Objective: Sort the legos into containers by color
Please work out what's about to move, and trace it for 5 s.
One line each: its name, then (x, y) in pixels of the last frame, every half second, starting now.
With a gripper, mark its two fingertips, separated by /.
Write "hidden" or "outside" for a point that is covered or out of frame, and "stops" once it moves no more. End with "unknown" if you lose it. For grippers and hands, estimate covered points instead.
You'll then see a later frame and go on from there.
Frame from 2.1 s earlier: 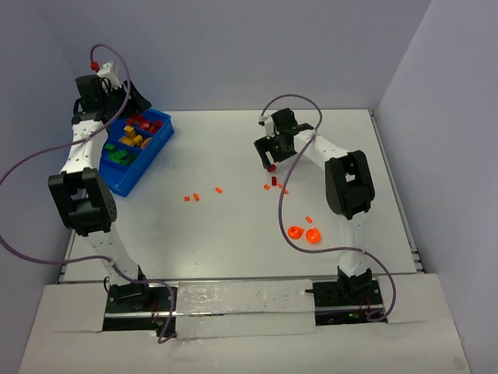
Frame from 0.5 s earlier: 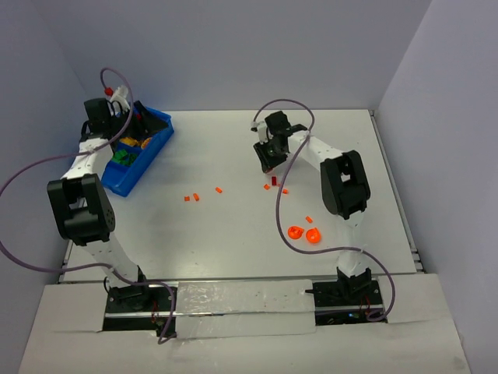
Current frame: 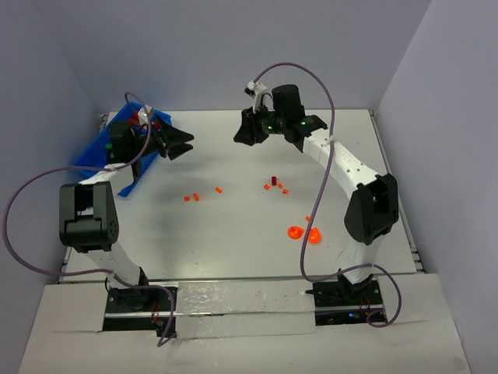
red square lego brick: hidden hidden hidden hidden hidden (213, 156) (177, 115) hidden hidden (146, 125) (146, 125)
robot's left gripper: (192, 146)/(193, 136) (216, 147)/(212, 134) (221, 149)/(217, 138) (221, 155)/(219, 146) (220, 156)/(219, 152) (218, 155)/(217, 152) (178, 119)/(179, 116) (149, 107)/(153, 106) (149, 115)/(153, 114) (145, 116)/(157, 114) (212, 134)/(223, 139)
robot's right gripper: (235, 139)/(241, 134) (218, 143)/(223, 139) (211, 147)/(216, 142) (213, 155)/(217, 149) (213, 156)/(217, 150) (211, 161)/(224, 145) (234, 151)/(249, 137) (261, 154)/(278, 144) (266, 158)/(284, 148) (271, 165)/(289, 154) (285, 169)/(305, 163)

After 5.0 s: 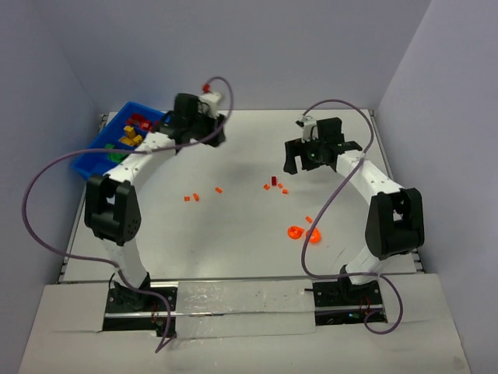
dark red oblong lego brick: (274, 181) (274, 181) (274, 181) (274, 181) hidden hidden hidden hidden (143, 125) (143, 125) hidden
robot's left gripper: (212, 134)/(223, 139) (268, 173)/(282, 177) (265, 176)/(276, 178) (267, 175)/(278, 177) (267, 178)/(273, 179) (256, 170)/(259, 170) (147, 99)/(151, 99) (150, 125)/(152, 124) (149, 119)/(155, 117) (146, 119)/(157, 116) (152, 112)/(163, 111)
robot's right gripper: (285, 169)/(305, 163) (310, 164)/(331, 164) (315, 161)/(337, 162) (315, 162)/(336, 163) (315, 162)/(336, 163) (315, 161)/(336, 163) (309, 162)/(330, 162) (307, 161)/(328, 162) (307, 162)/(328, 162) (306, 171)/(325, 167) (312, 224)/(321, 213)

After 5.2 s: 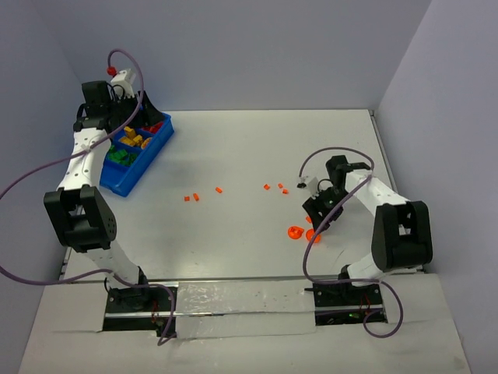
round orange lego piece: (313, 235) (313, 235) (313, 230) (306, 209) (270, 183) (241, 177) (236, 177) (207, 174) (125, 163) (107, 162) (106, 170)
robot's left gripper: (153, 117)/(164, 117) (156, 120)/(167, 119) (157, 123)/(168, 122) (160, 135)/(172, 134) (200, 169)/(210, 170) (219, 174)/(229, 176) (230, 177)/(233, 178) (227, 176)/(227, 176) (118, 167)/(118, 167) (102, 163)/(103, 163) (107, 164)/(112, 164)
robot's right gripper: (316, 233)/(324, 224) (315, 239)/(321, 234) (317, 235)/(318, 235) (314, 202)/(314, 202) (267, 175)/(267, 175) (244, 175)/(244, 175) (240, 175)/(240, 175) (230, 183)/(246, 171) (247, 178)/(264, 165) (252, 178)/(269, 166) (258, 180)/(275, 168)

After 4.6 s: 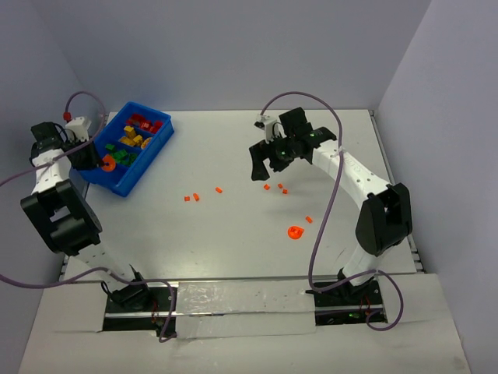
round orange lego piece: (107, 162) (106, 172) stops
robot's left gripper: (103, 163)/(104, 163) (107, 163)/(114, 163) (202, 163)/(209, 169) (274, 217)/(276, 227) (291, 221)/(289, 230) (291, 227)/(289, 235) (294, 224)/(292, 233) (295, 225)/(293, 232) (294, 226)/(293, 232) (294, 228)/(293, 231) (288, 228)/(288, 229)
robot's right gripper: (253, 178)/(270, 166) (261, 182)/(278, 171) (289, 191)/(307, 184) (321, 195)/(340, 192) (333, 189)/(351, 191) (330, 187)/(347, 190) stops

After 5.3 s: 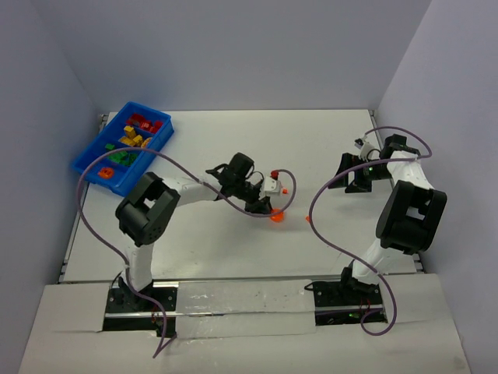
round orange lego piece: (276, 215) (216, 201) (156, 186) (105, 172) (97, 161) (96, 157) (97, 162) (101, 171) stops
small orange lego brick: (309, 220) (309, 220) (309, 220) (309, 220) (309, 220) (309, 220) (309, 220) (309, 220) (309, 220) (309, 220) (302, 212)
robot's left gripper: (272, 212)/(272, 214) (209, 176)/(210, 178) (129, 178)/(130, 179) (101, 174)/(102, 175) (91, 163)/(93, 164) (92, 159)/(94, 160) (88, 160)/(94, 162) (91, 151)/(100, 154) (136, 143)/(143, 147) stops
robot's right gripper: (329, 187)/(345, 191) (313, 184)/(329, 186) (296, 185)/(312, 184) (296, 185)/(312, 184) (296, 186)/(312, 185) (297, 186)/(313, 186) (297, 186)/(313, 186) (300, 189)/(316, 187) (304, 217)/(318, 210) (305, 221)/(312, 215) (307, 219)/(312, 215)

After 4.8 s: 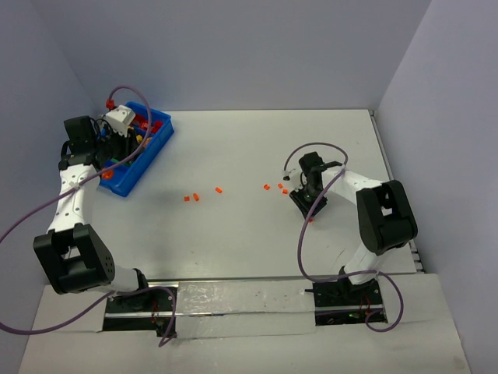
small orange lego brick: (309, 220) (288, 196) (267, 173) (243, 162) hidden hidden hidden (138, 161) (100, 164) hidden (120, 175)
robot's left gripper: (138, 145)/(145, 148) (139, 144)/(146, 147) (169, 154)/(177, 156) (219, 165)/(227, 168) (228, 160)/(236, 162) (232, 161)/(234, 162) (225, 161)/(225, 161) (133, 168)/(133, 168) (103, 174)/(103, 174) (101, 167)/(102, 167) (107, 166)/(111, 166)
robot's right gripper: (306, 220)/(312, 215) (308, 217)/(308, 217) (267, 171)/(267, 171) (243, 158)/(243, 158) (233, 158)/(233, 158) (230, 157)/(230, 157) (222, 152)/(235, 163) (235, 149)/(253, 152) (250, 162)/(271, 156) (254, 166)/(275, 160) (256, 167)/(277, 162)

